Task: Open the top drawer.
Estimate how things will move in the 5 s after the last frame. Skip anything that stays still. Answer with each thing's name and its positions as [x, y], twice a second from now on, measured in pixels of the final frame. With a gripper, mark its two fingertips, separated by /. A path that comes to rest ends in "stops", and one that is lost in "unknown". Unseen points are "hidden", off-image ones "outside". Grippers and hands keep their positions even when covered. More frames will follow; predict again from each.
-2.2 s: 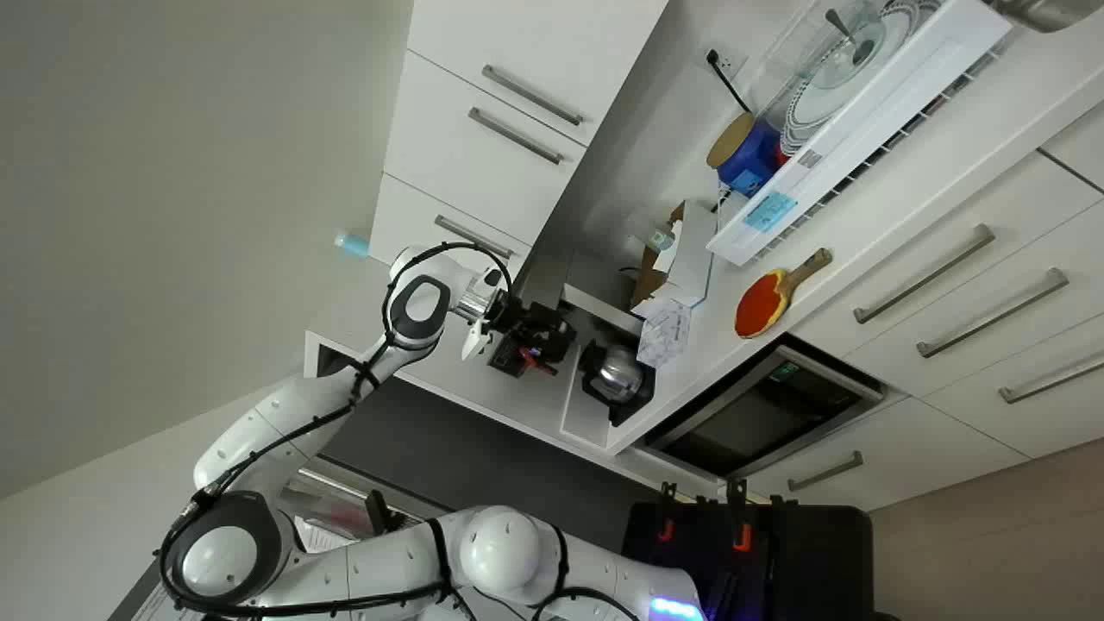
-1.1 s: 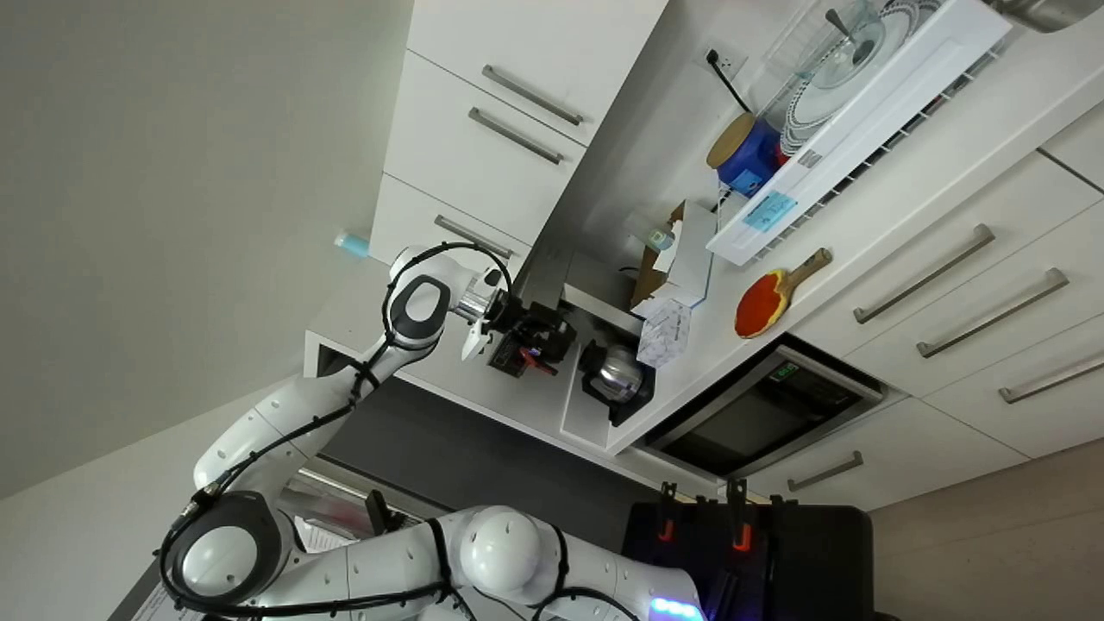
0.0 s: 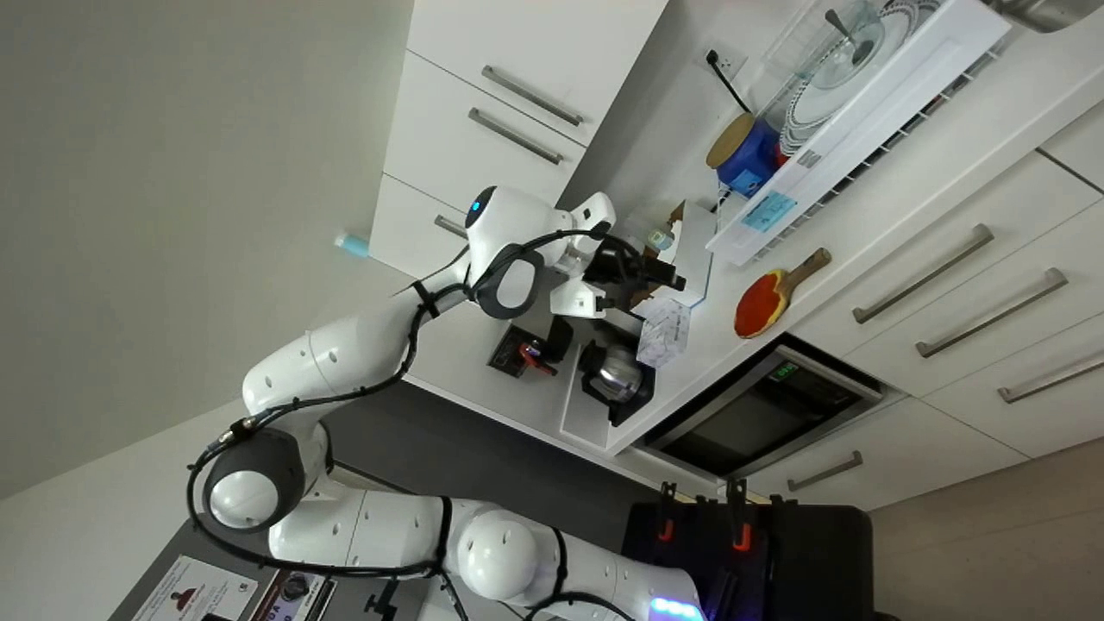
gripper: [680, 284]/[647, 285] [704, 291]/[668, 291] [718, 292]/[679, 283] [794, 302]/[744, 282] [867, 325]/[812, 300] [874, 324]/[818, 300] [899, 334]/[842, 305] [935, 332]/[879, 305] [942, 330]/[887, 303] [928, 325]/[880, 300] [934, 313]/[891, 289]

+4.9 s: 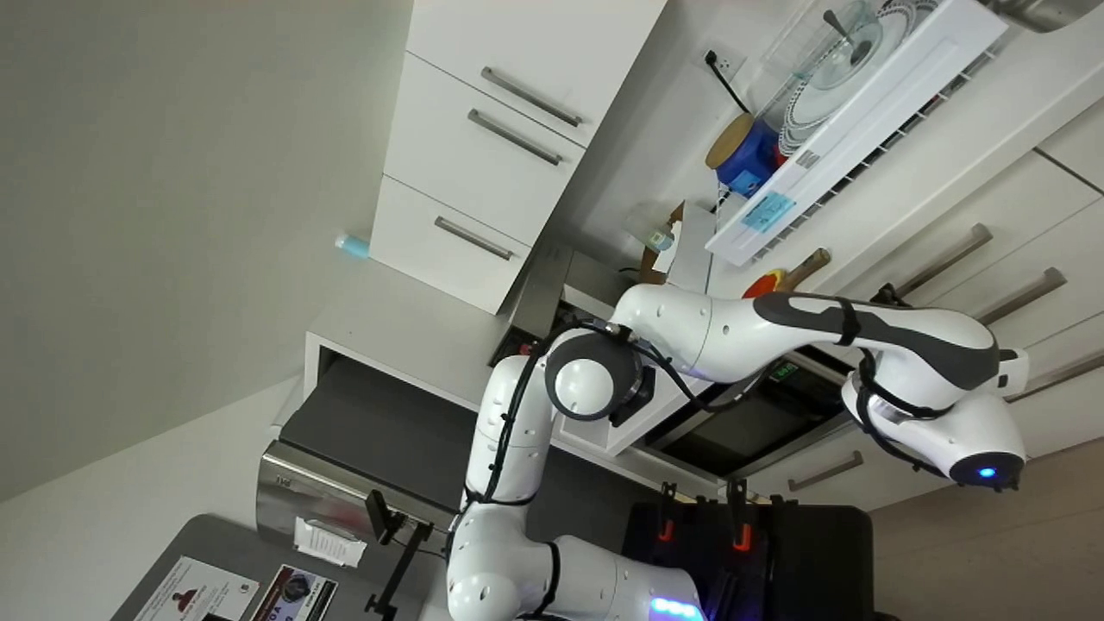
white drawer with metal handle: [933, 264] [933, 264] [934, 265] [934, 266] [935, 267] [944, 279] [952, 290] [963, 310] [969, 321] stops
gripper: [932, 317]/[888, 292] [932, 306]/[889, 283] [918, 297]/[892, 283] [908, 289]/[898, 283] [907, 292]/[900, 288] [918, 313]/[912, 309] [935, 343]/[929, 339] [957, 384]/[951, 380] [972, 406]/[962, 401] [1018, 433]/[982, 410] [1026, 461]/[970, 426]

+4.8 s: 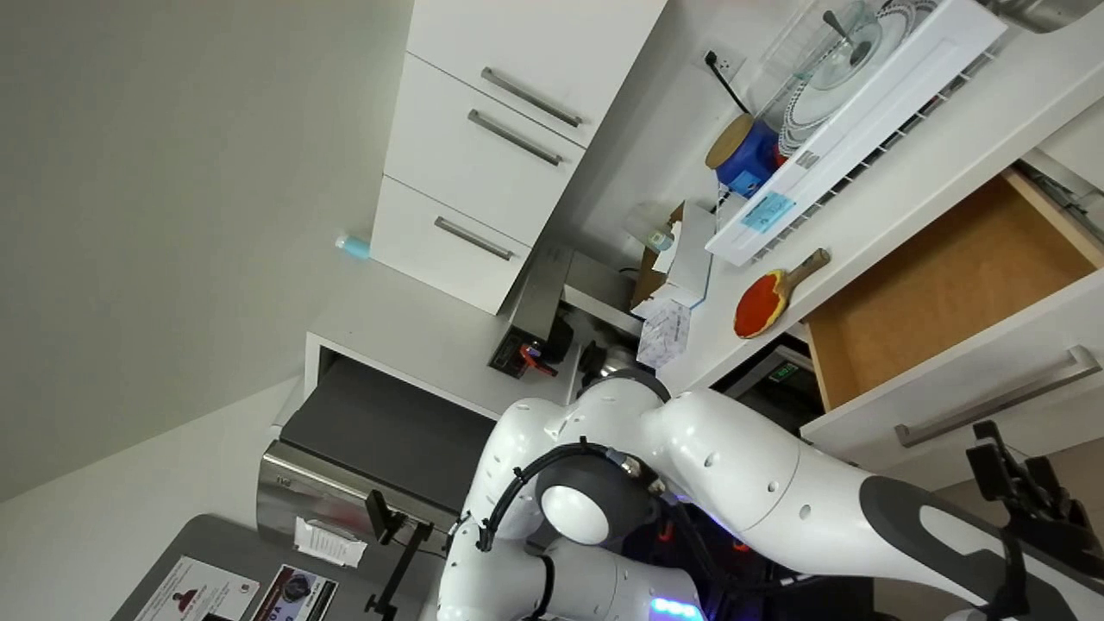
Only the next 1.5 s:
gripper: [1038, 462]/[988, 429] [980, 434]/[915, 402] [877, 393]/[808, 367] [826, 345]/[759, 325]

